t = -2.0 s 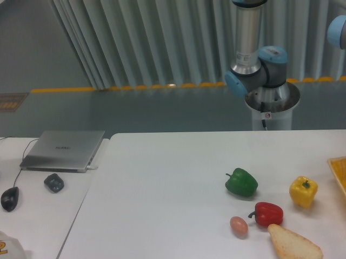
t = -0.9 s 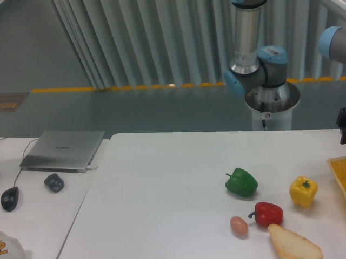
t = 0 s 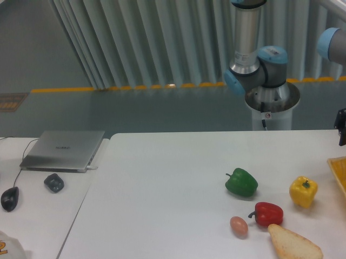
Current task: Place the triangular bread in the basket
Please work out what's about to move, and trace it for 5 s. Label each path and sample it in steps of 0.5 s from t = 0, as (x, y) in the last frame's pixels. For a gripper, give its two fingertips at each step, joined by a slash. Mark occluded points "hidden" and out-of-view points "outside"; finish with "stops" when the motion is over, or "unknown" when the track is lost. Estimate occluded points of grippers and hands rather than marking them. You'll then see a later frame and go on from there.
gripper: outside/(343, 144) outside/(338, 146) outside/(336, 147) outside/(333, 148) (344, 180)/(311, 167) (337, 198)/(303, 186) (337, 189)/(311, 172) (335, 190)/(310, 173) (334, 191)/(309, 174) stops

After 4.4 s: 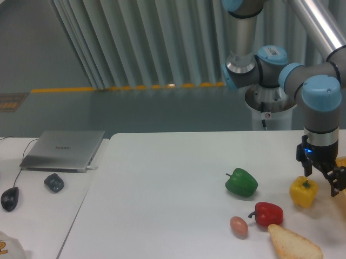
gripper: (334, 193)/(309, 175) (334, 193)/(309, 176) (334, 193)/(309, 176) (333, 193)/(308, 176) (332, 193)/(308, 176) (334, 192)/(309, 174) (336, 194)/(311, 177) (336, 193)/(311, 176) (335, 200)/(305, 186) (339, 209)/(304, 199) (330, 214)/(296, 204)

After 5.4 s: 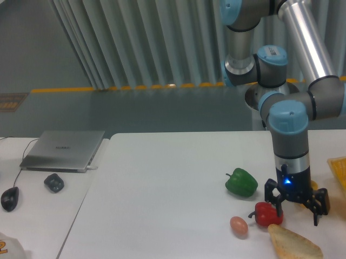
gripper: (314, 222)/(280, 215) (315, 229)/(279, 228) (315, 230)/(282, 235) (314, 230)/(280, 233) (319, 228)/(285, 232) (319, 229)/(285, 232) (319, 228)/(285, 231) (319, 228)/(286, 232) (319, 227)/(287, 233) (302, 229)/(270, 234) (298, 231)/(266, 236)

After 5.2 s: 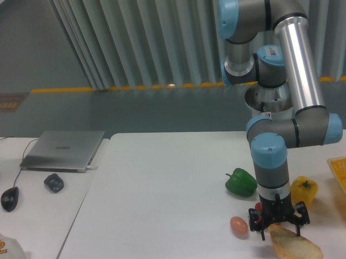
triangular bread slice: (294, 244) (294, 246) (297, 247) (299, 247) (303, 243) (315, 226) (335, 202) (345, 190) hidden hidden hidden
gripper: (298, 232)/(266, 236) (292, 235)/(273, 238) (295, 234)/(281, 236) (289, 234)/(285, 235) (290, 230)/(289, 230) (302, 210)/(301, 210) (321, 179)/(320, 179) outside outside outside outside

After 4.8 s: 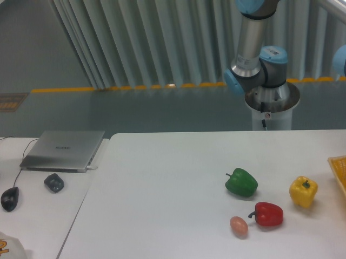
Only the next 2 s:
gripper: outside outside outside outside outside/(324, 163)

